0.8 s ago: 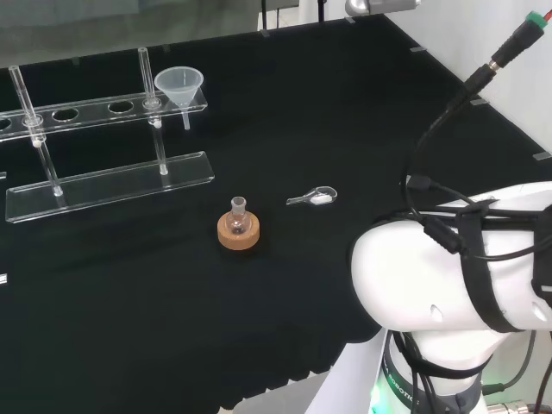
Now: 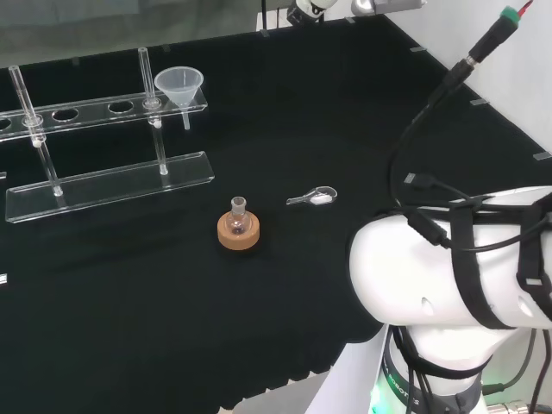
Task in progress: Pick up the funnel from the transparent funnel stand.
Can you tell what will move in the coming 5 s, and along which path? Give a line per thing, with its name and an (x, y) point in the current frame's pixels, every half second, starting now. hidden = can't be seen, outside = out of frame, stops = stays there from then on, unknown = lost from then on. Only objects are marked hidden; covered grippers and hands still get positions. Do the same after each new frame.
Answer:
robot's hand: outside outside outside outside (182, 24) (164, 44) (144, 50) (147, 53) (154, 55) (163, 64) (165, 72)

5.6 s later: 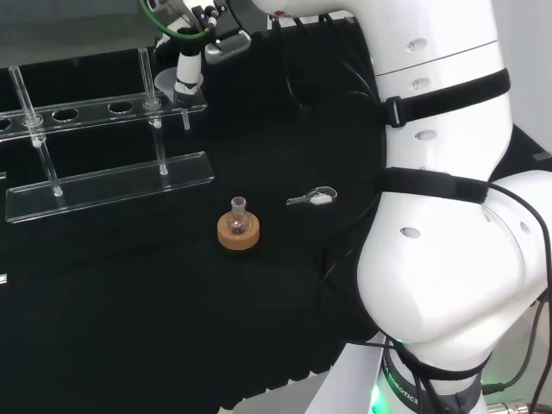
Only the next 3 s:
translucent plastic funnel: (180, 89) (180, 89) (181, 92) (181, 86) (179, 76) (175, 58) (172, 47)
robot's hand: (162, 79) (174, 92) (178, 92) (180, 91) (182, 83) (179, 64) (179, 49)

